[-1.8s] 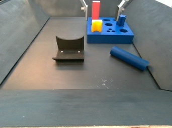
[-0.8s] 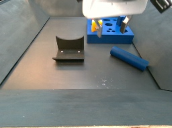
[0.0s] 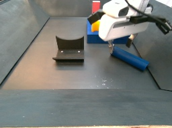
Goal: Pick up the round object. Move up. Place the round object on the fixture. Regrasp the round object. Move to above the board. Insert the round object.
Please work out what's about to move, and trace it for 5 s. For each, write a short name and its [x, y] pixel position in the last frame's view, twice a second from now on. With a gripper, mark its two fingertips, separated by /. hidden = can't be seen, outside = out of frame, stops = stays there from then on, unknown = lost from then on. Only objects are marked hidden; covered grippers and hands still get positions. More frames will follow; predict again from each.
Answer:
blue cylinder: [130, 58] [130, 58] [129, 59] [129, 61] [130, 58] [132, 53] [135, 46] [138, 37] [146, 23] [132, 24] [118, 26]
gripper: [112, 53]/[126, 48] [112, 59]/[125, 53] [116, 58]/[122, 56] [116, 59]/[122, 57] [116, 59]/[122, 57] [117, 53]/[123, 50] [119, 44]/[126, 42] [121, 35]/[128, 33] [125, 21]/[133, 20] [117, 21]/[126, 21] [105, 24]/[115, 24]

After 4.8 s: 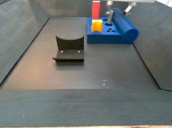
blue cylinder: [124, 25] [110, 27] [99, 23] [89, 19] [79, 15] [74, 16] [72, 19] [72, 29] [72, 38] [71, 40] [71, 40]
gripper: [109, 23]/[119, 23] [99, 25]/[109, 26] [88, 21]/[97, 22] [79, 11]/[89, 12] [73, 9]/[82, 9] [67, 8]/[77, 8] [66, 7]/[76, 7] [67, 21]/[76, 21] [64, 32]/[79, 31] [60, 21]/[80, 21] [57, 7]/[79, 6]

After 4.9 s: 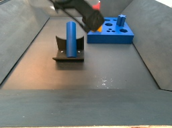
gripper: [57, 8]/[79, 7] outside outside outside outside outside outside outside [57, 6]/[80, 4] [60, 22]/[80, 21] [64, 32]/[76, 31]

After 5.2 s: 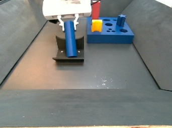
blue cylinder: [71, 39] [70, 30] [68, 17] [67, 5] [71, 0] [86, 0] hidden hidden hidden [106, 2] [109, 6]
gripper: [66, 31]/[75, 30] [64, 21]/[74, 19] [60, 3]/[72, 1] outside outside outside outside outside outside outside outside

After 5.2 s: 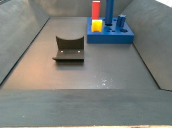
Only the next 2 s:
blue cylinder: [110, 8] [112, 10] [112, 10] [109, 11] [108, 12]
gripper: outside [108, 1]/[116, 1] [108, 1]/[115, 1] [107, 2]/[115, 2] [104, 7]/[111, 7]

